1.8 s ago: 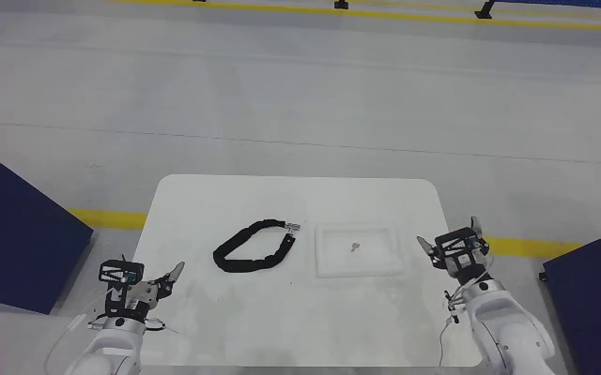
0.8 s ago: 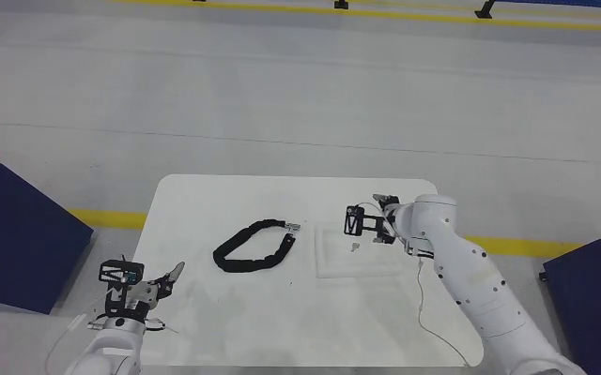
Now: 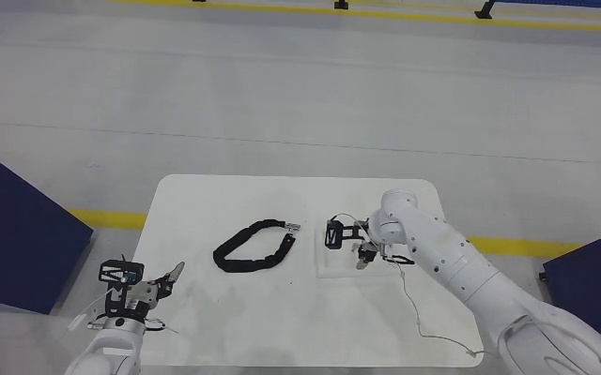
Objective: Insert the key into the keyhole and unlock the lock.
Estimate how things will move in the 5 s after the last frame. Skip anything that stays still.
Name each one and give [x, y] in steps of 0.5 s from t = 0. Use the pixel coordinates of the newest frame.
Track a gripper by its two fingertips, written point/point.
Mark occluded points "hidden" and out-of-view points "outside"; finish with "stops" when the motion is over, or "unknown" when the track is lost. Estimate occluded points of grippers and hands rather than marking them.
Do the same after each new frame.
small silver key: [355, 247] [355, 247] [355, 247] [355, 245] [356, 244] [356, 243] hidden [360, 245] [369, 258] [378, 266] [380, 266]
robot's right gripper: [359, 271]/[361, 224] [353, 263]/[357, 236] [352, 257]/[356, 240] [352, 254]/[353, 247] [351, 243]/[351, 242] [358, 244]/[358, 243] [366, 256]/[366, 256] [358, 245]/[358, 245] [372, 258]/[372, 258] [384, 267]/[384, 267] [385, 267]/[385, 267]

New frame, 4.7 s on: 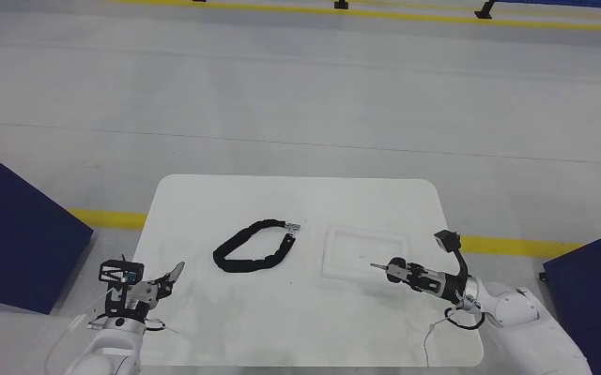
robot's left gripper: [125, 255]/[186, 263] [139, 244]/[198, 260] [210, 193]/[248, 228] [245, 191]/[272, 228] [252, 200]/[278, 236] [252, 205]/[277, 240] [252, 214]/[276, 248] [250, 214]/[275, 248] [250, 222]/[275, 256] [246, 224]/[272, 256] [247, 227]/[267, 251]

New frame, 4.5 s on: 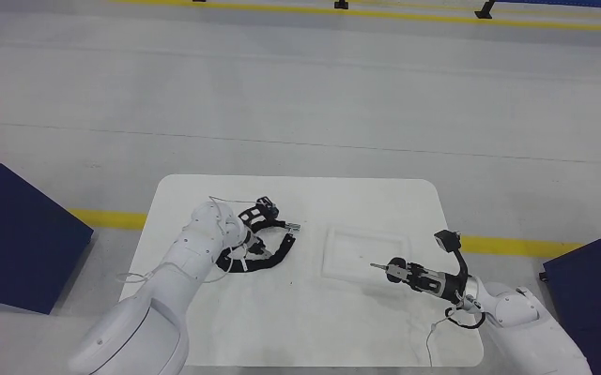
black sleeved chain lock: [255, 247] [257, 251] [259, 256] [261, 259] [262, 261] [264, 263] [264, 263] [264, 264] [264, 264] [263, 263] [260, 252]
robot's left gripper: [246, 224]/[272, 256] [247, 227]/[267, 251] [249, 235]/[271, 269] [255, 244]/[274, 279] [256, 237]/[275, 274] [262, 227]/[277, 255] [258, 232]/[275, 256] [259, 240]/[269, 253] [258, 239]/[269, 253] [261, 244]/[262, 245] [259, 226]/[260, 227]

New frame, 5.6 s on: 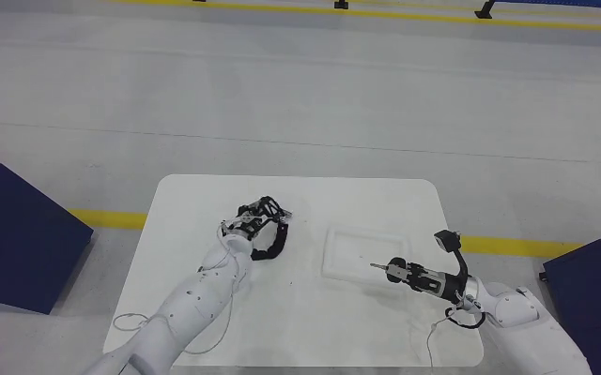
black sleeved chain lock: [254, 233] [247, 232] [242, 235] [252, 240] [262, 251] [253, 264] [253, 267] [250, 268] stops
robot's left gripper: [259, 202]/[260, 203] [245, 202]/[246, 203] [242, 210]/[243, 211] [249, 206]/[251, 207] [268, 218]/[270, 219] [266, 219]/[266, 219] [258, 233]/[258, 233] [249, 246]/[250, 247] [241, 224]/[259, 261] [238, 223]/[261, 264] [252, 225]/[271, 266]

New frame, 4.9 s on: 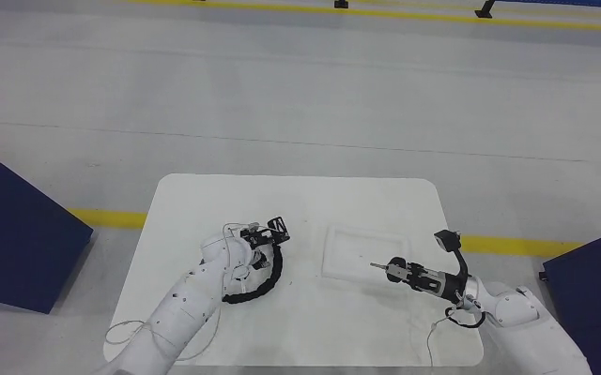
black sleeved chain lock: [248, 270] [248, 270] [248, 270] [248, 269] [248, 265] [243, 250] [250, 240] [261, 247] [281, 253] [294, 261] [305, 272]
robot's left gripper: [252, 224]/[270, 267] [254, 228]/[269, 256] [255, 234]/[265, 251] [258, 247]/[260, 249] [259, 230]/[260, 231] [249, 218]/[249, 219] [253, 220]/[253, 220] [265, 224]/[265, 224] [284, 229]/[284, 229] [304, 249]/[304, 249] [310, 253]/[310, 253]

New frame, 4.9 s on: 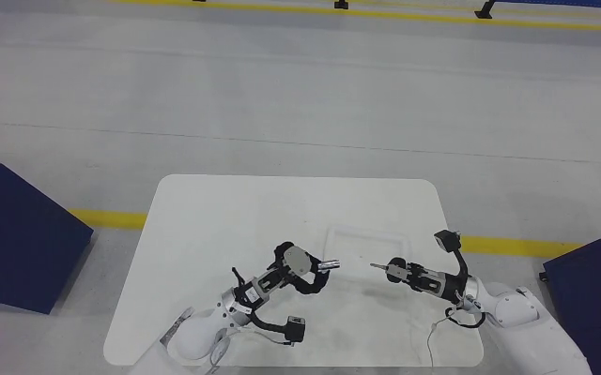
small silver key: [380, 266] [380, 266] [380, 268] [377, 275] [371, 283] [365, 288] [361, 288] [358, 292] [353, 292] stops
black sleeved chain lock: [303, 268] [312, 288] [309, 281] [305, 285] [304, 286] [305, 286] [305, 284] [307, 289] stops
robot's left gripper: [310, 253]/[310, 253] [314, 269]/[315, 270] [313, 267]/[313, 268] [307, 269]/[308, 270] [308, 274]/[308, 274] [303, 262]/[304, 262] [309, 273]/[309, 273] [310, 277]/[311, 278] stops
robot's right gripper: [385, 267]/[385, 267] [385, 267]/[385, 267] [385, 267]/[385, 267] [383, 275]/[383, 274] [375, 284]/[375, 284] [373, 287]/[373, 287] [368, 286]/[368, 286] [366, 291]/[365, 291] [360, 291]/[359, 291] stops

